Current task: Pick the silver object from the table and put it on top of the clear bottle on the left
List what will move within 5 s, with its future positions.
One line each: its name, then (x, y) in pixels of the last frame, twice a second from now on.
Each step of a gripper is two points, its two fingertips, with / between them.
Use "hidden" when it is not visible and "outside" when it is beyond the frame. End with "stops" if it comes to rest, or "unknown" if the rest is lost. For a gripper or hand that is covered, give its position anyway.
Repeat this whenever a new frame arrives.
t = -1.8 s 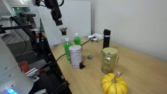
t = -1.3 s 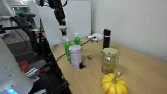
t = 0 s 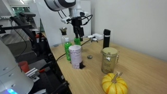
gripper: (82, 41)/(77, 38) (82, 41)/(77, 38) (82, 41)/(77, 38) (82, 42)/(78, 40) (85, 51)/(81, 48) (90, 52)/(86, 49) (92, 55)/(88, 52) (90, 58)/(86, 55) (91, 57)/(87, 55) (91, 57)/(88, 55) (90, 57)/(89, 56)

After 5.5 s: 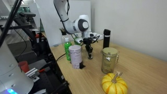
round silver lid: (90, 57) (93, 52) (95, 46) (94, 37) (89, 29) (85, 24) (83, 23) (80, 20) (75, 17) (71, 19) (67, 20)
gripper: (90, 56)/(90, 56) (91, 54)/(90, 54) (94, 47)/(94, 47) (94, 36)/(93, 36) (90, 26)/(90, 26) (83, 22)/(83, 22) (83, 22)/(83, 22) (80, 18)/(80, 18) (74, 16)/(74, 16) (67, 18)/(67, 18) (65, 20)/(64, 20)

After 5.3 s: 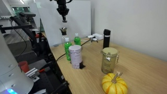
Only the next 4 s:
round silver lid: (65, 21) (62, 24) (62, 27) (63, 28) (63, 29) stops
gripper: (65, 20)/(65, 20) (61, 22)/(61, 22) (62, 25)/(62, 25) (63, 26)/(63, 26) (63, 27)/(63, 27) (63, 29)/(62, 30) (63, 30)/(61, 30) (66, 27)/(60, 27) (68, 23)/(61, 24)

